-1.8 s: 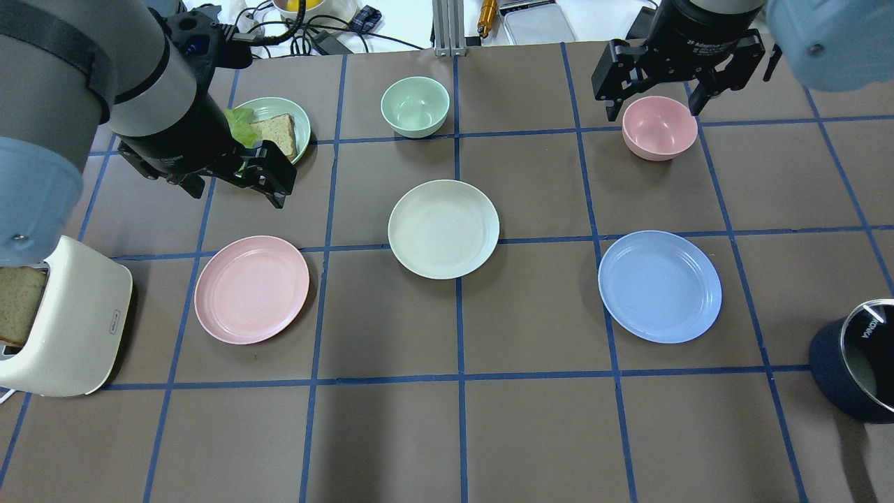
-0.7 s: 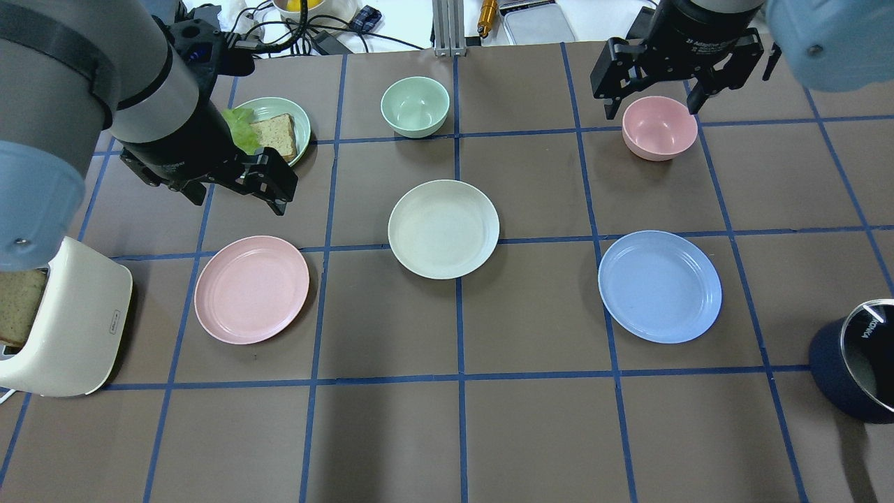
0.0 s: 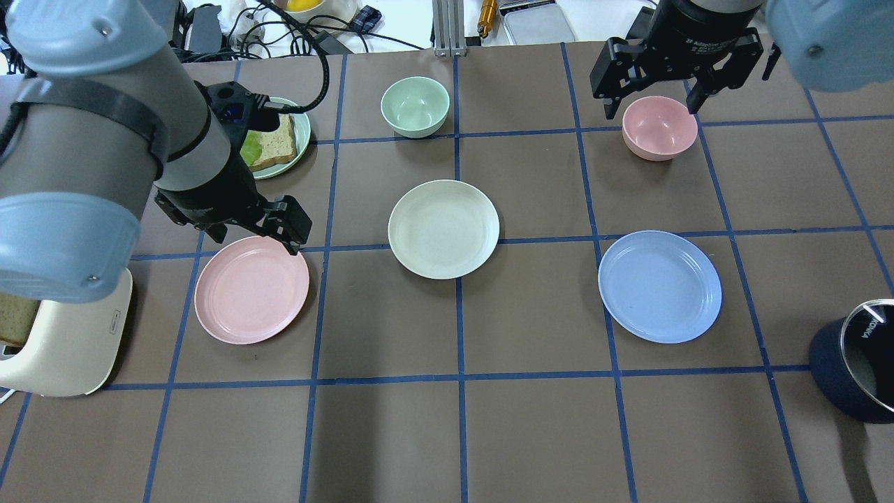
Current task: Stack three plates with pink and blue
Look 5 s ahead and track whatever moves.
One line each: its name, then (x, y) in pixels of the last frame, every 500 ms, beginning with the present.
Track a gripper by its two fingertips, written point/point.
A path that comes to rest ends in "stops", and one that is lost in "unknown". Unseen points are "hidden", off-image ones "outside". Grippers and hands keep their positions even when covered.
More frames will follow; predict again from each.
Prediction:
robot's left gripper: (231, 241)/(298, 252) (265, 276)/(322, 286) (275, 283)/(330, 293) (276, 279)/(329, 284) (279, 280)/(330, 280) (286, 284)/(331, 284) (294, 287)/(329, 287) (294, 288)/(321, 288) (295, 289)/(315, 290) (301, 290)/(303, 290) (290, 279)/(293, 279)
robot's right gripper: (611, 112)/(686, 108) (610, 113)/(685, 109) (609, 112)/(684, 108) (617, 113)/(691, 110) (671, 158)/(740, 160) (716, 191)/(782, 195) (716, 214)/(775, 216) (699, 245)/(754, 248) (697, 269)/(749, 275) (692, 273)/(737, 278) (692, 274)/(729, 279)

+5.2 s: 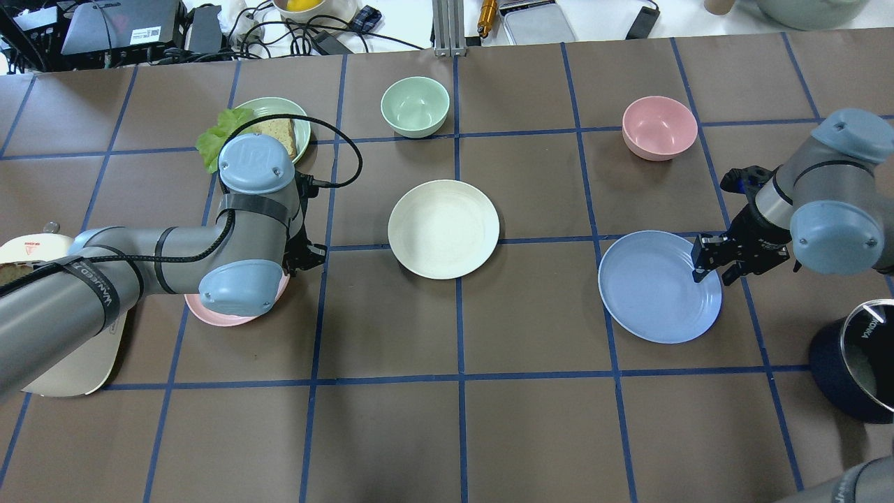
pink plate: (239, 272) (244, 241) (267, 218) (312, 203) (373, 195) (414, 193) (422, 205) (430, 218) (439, 227) stops
blue plate: (659, 286) (656, 280) (662, 267) (669, 254) (672, 247) (672, 246) (670, 247) (668, 247) (670, 242) (670, 236) (658, 231)
robot's left gripper: (290, 272)/(292, 272) (298, 246)/(301, 246) (321, 215)/(324, 216) (366, 199)/(369, 199) (433, 183)/(435, 183) (471, 189)/(474, 190) (479, 200)/(481, 200) (483, 216)/(485, 217) (492, 226)/(494, 226) stops
robot's right gripper: (694, 276)/(725, 280) (707, 280)/(710, 280) (716, 269)/(719, 269) (729, 249)/(731, 249) (731, 244)/(734, 244) (731, 244)/(733, 244) (729, 245)/(731, 246) (727, 246)/(730, 246) (729, 240)/(732, 240) (729, 234)/(732, 234) (718, 230)/(721, 230)

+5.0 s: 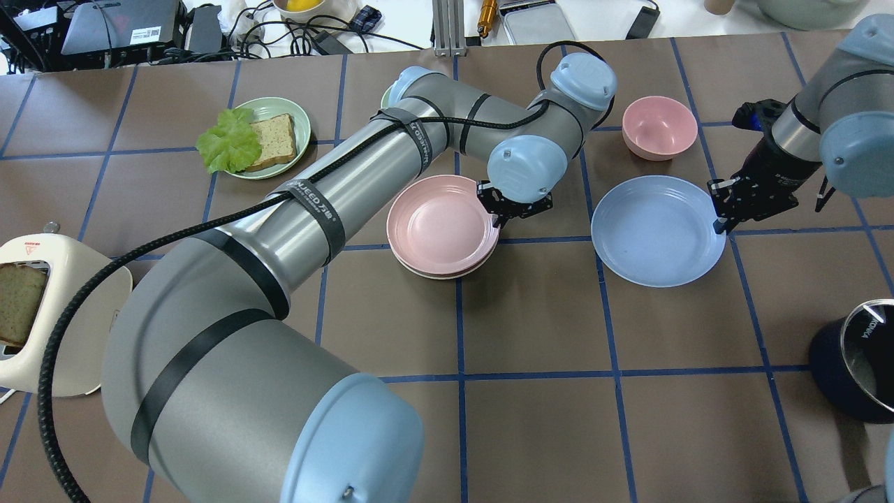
blue plate: (658, 231) (656, 229) (651, 229) (633, 228) (600, 230) (559, 231) (512, 222) (468, 210) (463, 216) (448, 225) (444, 226)
robot's left gripper: (495, 223)/(497, 223) (494, 223)/(496, 223) (483, 220)/(506, 223) (474, 203)/(523, 209) (462, 163)/(518, 171) (417, 120)/(482, 131) (362, 100)/(434, 112) (321, 101)/(395, 115) (294, 135)/(367, 150) (256, 167)/(328, 177) (213, 184)/(291, 192)
robot's right gripper: (718, 229)/(720, 230) (715, 228)/(718, 228) (714, 228)/(717, 228) (693, 228)/(696, 229) (668, 230)/(670, 230) (618, 229)/(620, 230) (568, 223)/(571, 223) (524, 212)/(527, 213) (514, 221)/(517, 221) (500, 223)/(510, 225) (497, 181)/(547, 190)

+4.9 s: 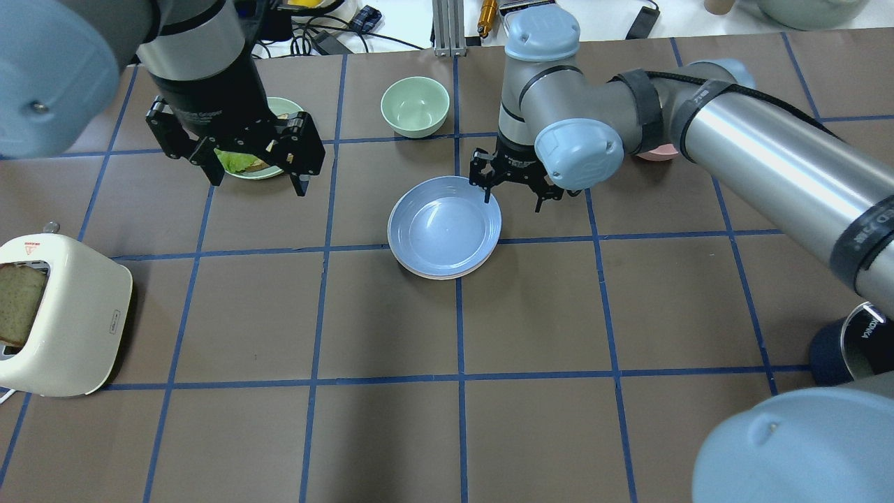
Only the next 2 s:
robot's left gripper: (224, 181)/(302, 189) (197, 175)/(276, 183) (221, 165)/(298, 167) (216, 163)/(293, 163) (212, 162)/(289, 161)
robot's right gripper: (493, 198)/(535, 206) (535, 141)/(593, 143) (604, 143)/(671, 137) (624, 147)/(696, 142) (626, 138)/(699, 138)

